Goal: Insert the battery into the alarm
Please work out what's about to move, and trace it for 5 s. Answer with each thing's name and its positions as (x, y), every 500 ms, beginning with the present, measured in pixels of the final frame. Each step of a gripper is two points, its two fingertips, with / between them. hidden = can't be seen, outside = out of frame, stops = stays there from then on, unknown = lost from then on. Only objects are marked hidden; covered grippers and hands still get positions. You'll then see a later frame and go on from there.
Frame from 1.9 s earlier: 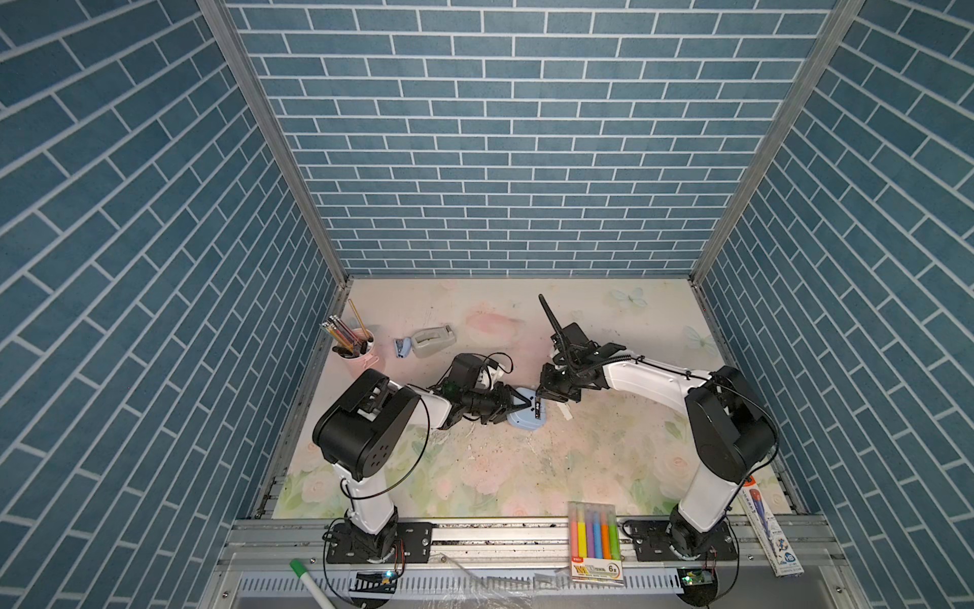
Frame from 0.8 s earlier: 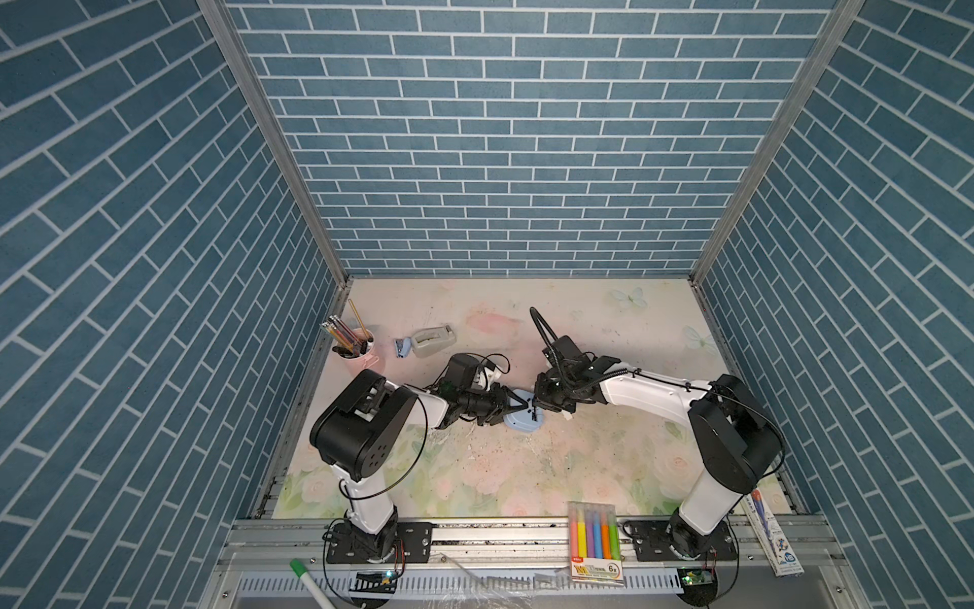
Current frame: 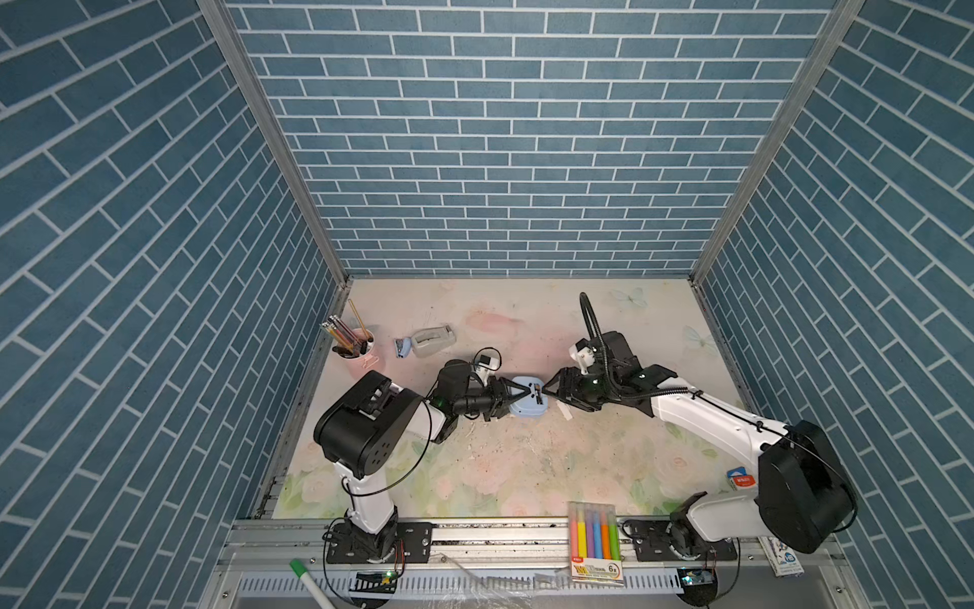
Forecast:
light blue alarm clock: (527, 397) (531, 381) (530, 376) (522, 370) (518, 363) (515, 358) (511, 361) (508, 365) (510, 369) (511, 383) (511, 401)
small dark battery: (539, 396) (541, 378) (540, 373) (531, 366) (528, 359) (526, 354) (522, 356) (519, 361) (520, 364) (521, 379) (520, 398)
robot's left gripper: (525, 400)/(530, 392) (529, 384)/(532, 377) (529, 378)/(531, 372) (521, 373)/(522, 367) (520, 365)/(520, 358) (516, 370)/(517, 357) (509, 371)/(510, 359) (503, 371)/(504, 362) (502, 373)/(502, 365) (501, 392)/(503, 386) (500, 409)/(504, 401)
robot's right gripper: (542, 390)/(559, 398) (535, 376)/(548, 386) (534, 375)/(543, 384) (531, 371)/(536, 379) (527, 363)/(530, 370) (525, 359)/(528, 365) (522, 361)/(524, 367) (518, 365)/(521, 371) (515, 368)/(519, 374) (552, 362)/(569, 371) (570, 399)/(584, 401)

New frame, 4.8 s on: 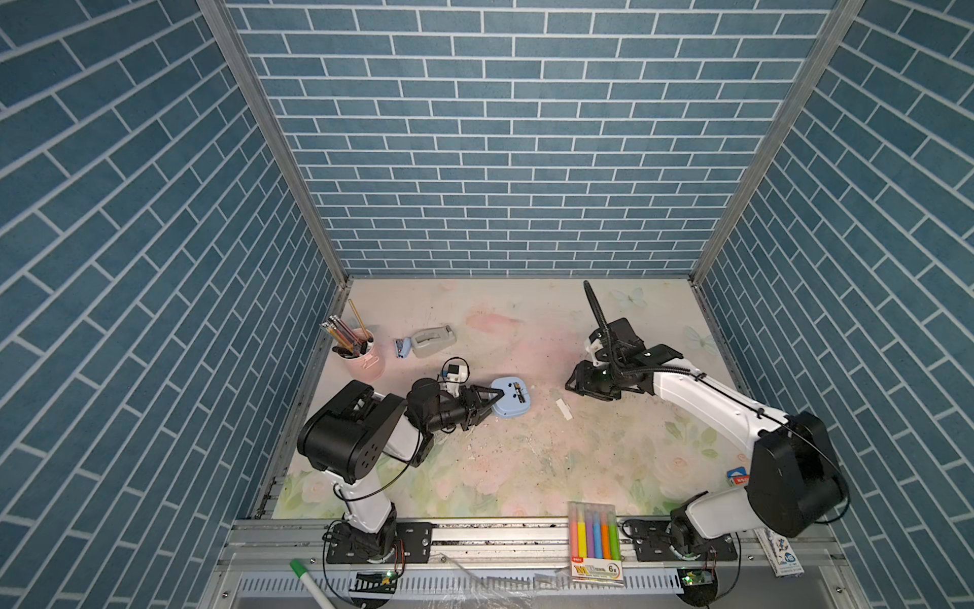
small dark battery: (519, 393) (522, 405) (526, 406) stops
white battery cover: (563, 410) (563, 410) (563, 410) (563, 410) (563, 409) (562, 408) (560, 408) (559, 407) (556, 405) (544, 392) (533, 397)
robot's right gripper: (567, 386)/(582, 390) (571, 404)/(582, 405) (567, 403)/(575, 403) (566, 407)/(572, 408) (565, 408)/(570, 408) (564, 407)/(570, 408) (564, 405)/(567, 405) (563, 405)/(565, 405) (561, 404)/(561, 404) (550, 393)/(550, 393) (539, 396)/(539, 396)

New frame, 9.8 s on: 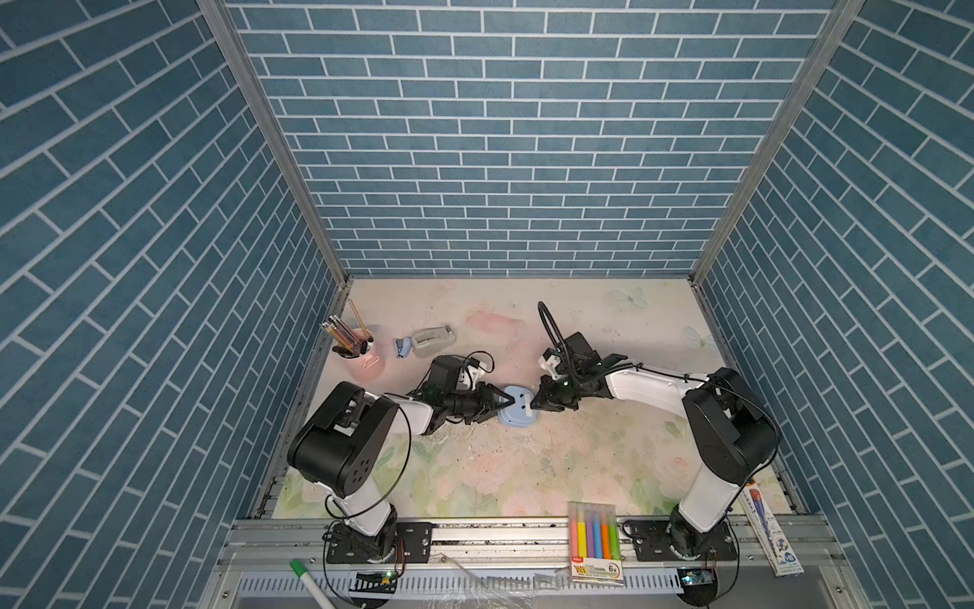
light blue alarm clock: (517, 407) (517, 407) (517, 407) (513, 404) (508, 396) (504, 396) (498, 397) stops
white battery cover: (528, 405) (528, 405) (528, 405) (524, 402) (518, 391) (515, 389) hidden hidden hidden hidden hidden
robot's left gripper: (505, 408)/(513, 402) (505, 408)/(512, 402) (505, 408)/(512, 402) (505, 408)/(512, 401) (498, 399)/(504, 389) stops
robot's right gripper: (531, 406)/(531, 406) (534, 401)/(535, 402) (532, 398)/(533, 398) (537, 393)/(546, 394) (568, 379)/(583, 378) (532, 403)/(553, 390) (510, 427)/(528, 399) (503, 417)/(518, 392) (499, 412)/(514, 389) (499, 408)/(511, 390) (506, 412)/(511, 399)

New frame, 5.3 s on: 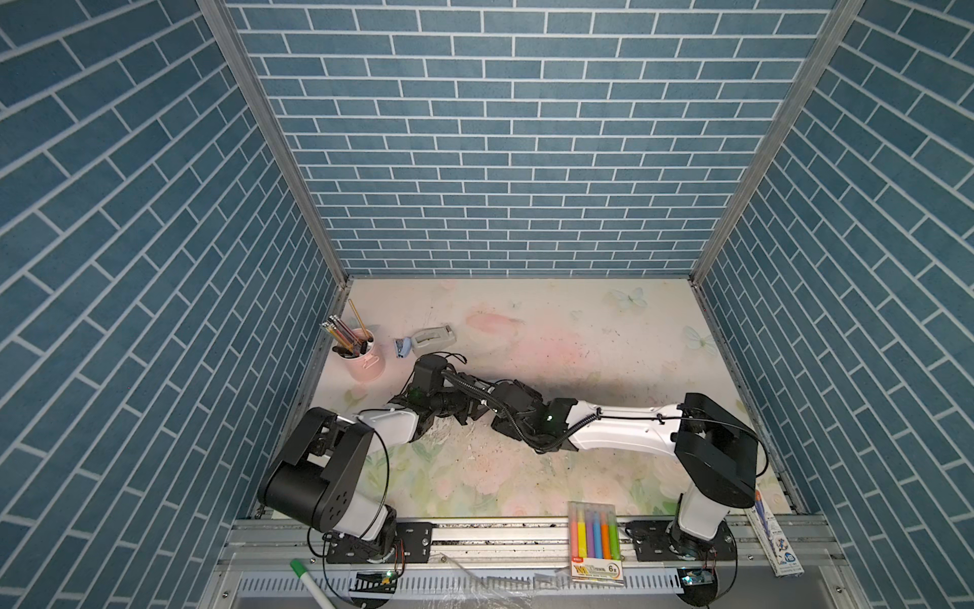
light blue alarm clock: (493, 396) (493, 396) (495, 396) (511, 384) (531, 371) (520, 360) (508, 360) (506, 361) (505, 361) (511, 377) (517, 395)
robot's left gripper: (497, 402)/(500, 388) (496, 403)/(499, 389) (498, 405)/(502, 387) (500, 372)/(508, 347) (480, 370)/(493, 349) (486, 379)/(493, 359) (493, 367)/(492, 349) (496, 369)/(495, 355) (496, 368)/(496, 359) (494, 372)/(495, 363) (506, 402)/(513, 395)
robot's right gripper: (500, 413)/(514, 388) (504, 408)/(508, 395) (505, 409)/(511, 394) (517, 392)/(527, 381) (539, 375)/(551, 372) (525, 356)/(532, 361) (517, 355)/(521, 362) (514, 354)/(517, 362) (513, 356)/(515, 364) (530, 353)/(541, 370) (561, 369)/(584, 383)

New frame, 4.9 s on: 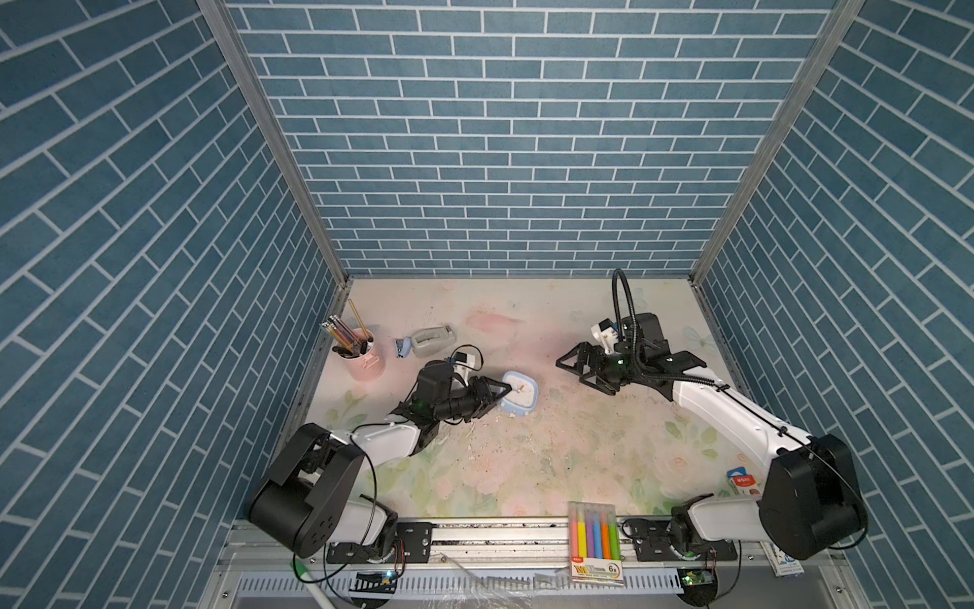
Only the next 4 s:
robot's left gripper: (504, 395)/(510, 388) (502, 406)/(511, 399) (491, 417)/(509, 402) (464, 408)/(493, 394) (378, 370)/(421, 366) (355, 371)/(394, 363) (378, 361)/(415, 360) stops
robot's right gripper: (558, 363)/(579, 379) (566, 377)/(591, 391) (569, 375)/(594, 388) (585, 369)/(615, 380) (652, 366)/(691, 374) (672, 373)/(708, 384) (661, 359)/(699, 368) stops

